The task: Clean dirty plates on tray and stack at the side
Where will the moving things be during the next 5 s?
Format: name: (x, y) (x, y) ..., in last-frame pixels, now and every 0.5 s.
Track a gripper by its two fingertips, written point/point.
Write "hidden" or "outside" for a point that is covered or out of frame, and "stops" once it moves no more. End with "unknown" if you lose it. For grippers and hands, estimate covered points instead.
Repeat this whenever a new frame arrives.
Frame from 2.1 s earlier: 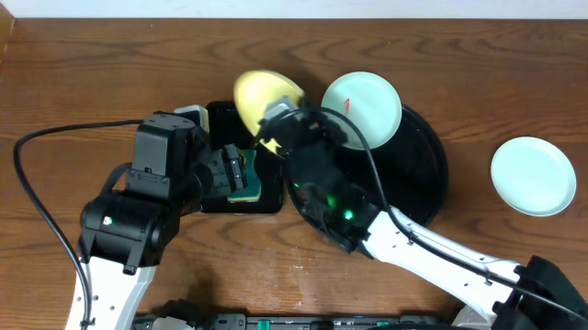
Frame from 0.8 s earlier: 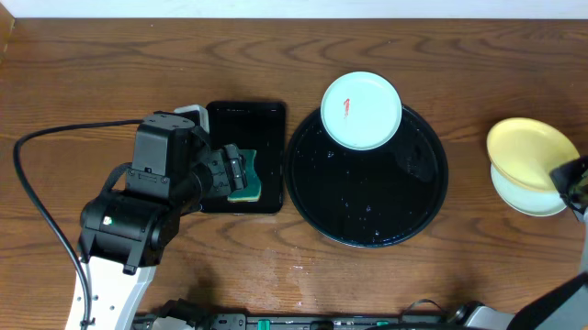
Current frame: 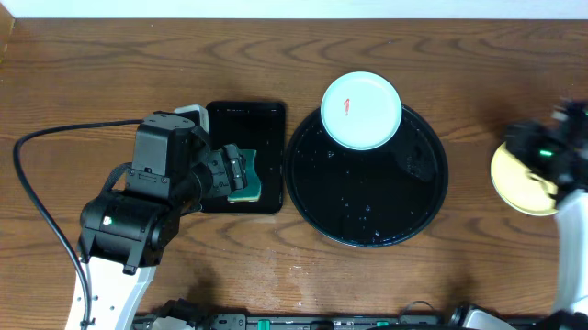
pale green plate: (361, 110) (361, 111) (360, 116) (364, 151) (361, 172) stops
robot's left gripper: (198, 160)/(240, 155) (198, 160)/(240, 155) (198, 160)/(240, 155) (198, 160)/(240, 155) (198, 160)/(240, 155) (199, 160)/(241, 155) (202, 163)/(238, 157) (222, 172)/(250, 166) (244, 173)/(246, 172) (227, 176)/(253, 171) (244, 185)/(246, 184)
robot's right gripper: (505, 127)/(520, 138) (393, 116)/(415, 115) (397, 116)/(397, 116) (415, 150)/(415, 150) (397, 183)/(404, 184) (400, 174)/(408, 174) (400, 175)/(400, 175) stops

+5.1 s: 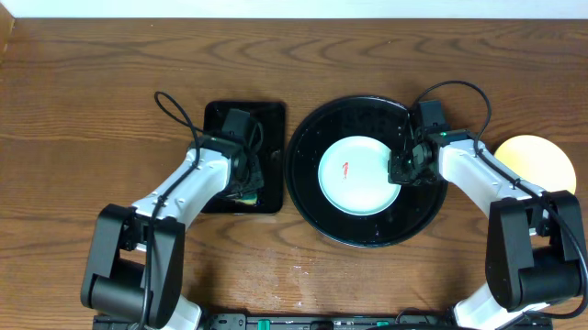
green and yellow sponge: (243, 178) (244, 178) (246, 180) (247, 182) (247, 184) (247, 185) (247, 186) (247, 187) (246, 187) (243, 177) (281, 152)
robot's left gripper: (243, 185)/(246, 184) (233, 167)/(251, 164) (241, 174)/(243, 174) (230, 174)/(250, 171) (242, 183)/(243, 182) (235, 153)/(247, 152) (234, 187)/(251, 183) (238, 182)/(246, 181) (240, 185)/(250, 183) (240, 176)/(242, 176) (273, 145)/(275, 145)

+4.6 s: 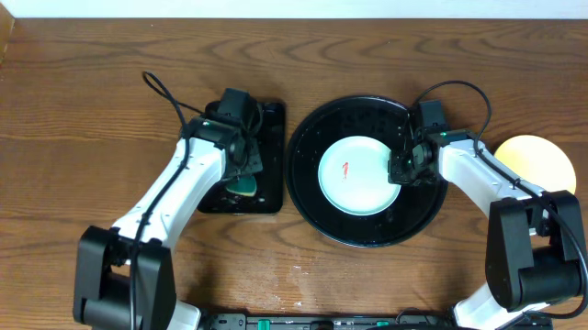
pale green plate: (359, 175) (356, 177) (356, 178) (348, 179) (346, 179) (348, 180) (344, 184) (335, 179) (341, 177) (348, 177) (348, 177)
green and yellow sponge: (242, 171) (291, 147) (354, 174) (330, 170) (335, 169) (350, 177) (327, 182) (315, 173) (334, 170) (350, 175) (312, 164)
robot's left gripper: (238, 166)/(240, 166) (290, 142)/(292, 142) (356, 172)/(358, 172) (322, 171)/(324, 171) (327, 169)/(329, 169) (358, 176)/(359, 176) (321, 195)/(324, 195) (291, 172)/(293, 172) (329, 162)/(333, 162) (365, 182)/(367, 182) (309, 169)/(311, 169)
robot's right gripper: (400, 176)/(400, 176) (396, 175)/(396, 175) (393, 175)/(393, 175) (387, 179)/(387, 179) (386, 179)/(386, 179) (388, 180)/(388, 180) (385, 182)/(385, 182) (375, 182)/(375, 182) (385, 180)/(385, 180) stops

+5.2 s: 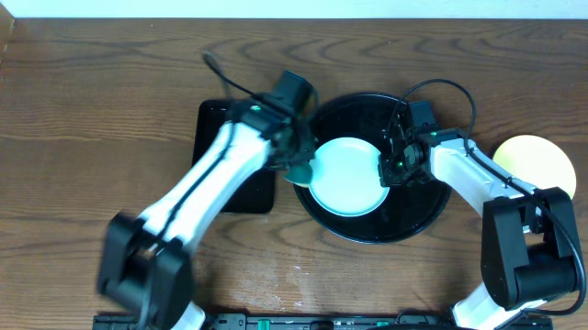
pale green plate: (348, 177) (348, 177) (360, 163) (378, 148) (381, 147) (377, 147) (375, 146) (376, 146) (376, 146) (375, 146) (380, 145)
green and yellow sponge: (300, 160) (249, 162) (237, 173) stops
robot's left gripper: (295, 154)/(298, 154) (234, 158)/(238, 157) (214, 157)/(246, 151) (199, 161)/(240, 152) stops
robot's right gripper: (389, 178)/(389, 178) (389, 177)/(389, 177) (395, 164)/(395, 164) (422, 137)/(422, 137) (417, 138)/(417, 138) (398, 138)/(398, 138) (400, 137)/(400, 137) (400, 137)/(400, 137) (400, 137)/(400, 137) (400, 137)/(400, 137) (394, 138)/(394, 138)

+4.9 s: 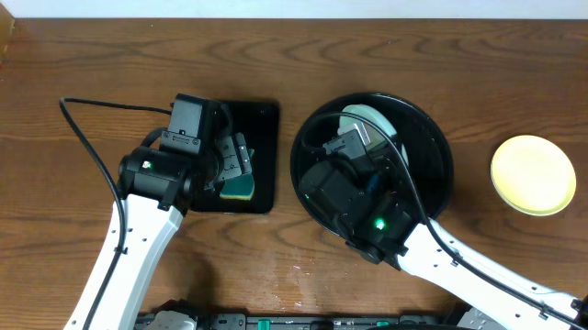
pale green plate: (374, 146) (419, 144) (463, 141) (514, 140) (539, 174) stops
robot's right gripper: (397, 137)/(397, 137) (399, 135)/(399, 135) (427, 138)/(427, 138) (547, 169)/(547, 169) (566, 181)/(577, 204) (465, 135)/(487, 149) (395, 162)/(417, 162) (352, 161)/(395, 142) (377, 172)/(425, 150) (430, 195)/(480, 191) (429, 186)/(476, 185)

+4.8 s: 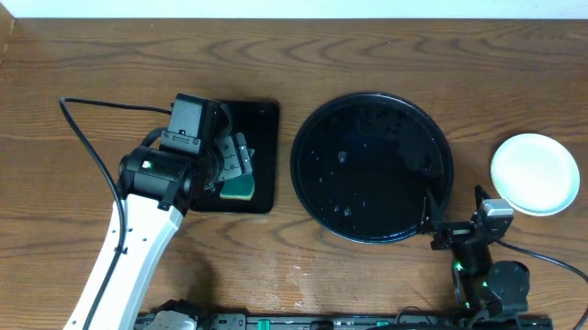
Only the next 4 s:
robot's left gripper: (199, 161)/(241, 152) (199, 161)/(241, 152) (199, 161)/(240, 152) (141, 147)/(188, 134) (129, 185)/(174, 175) (147, 189)/(188, 181) (153, 192)/(192, 184) stops

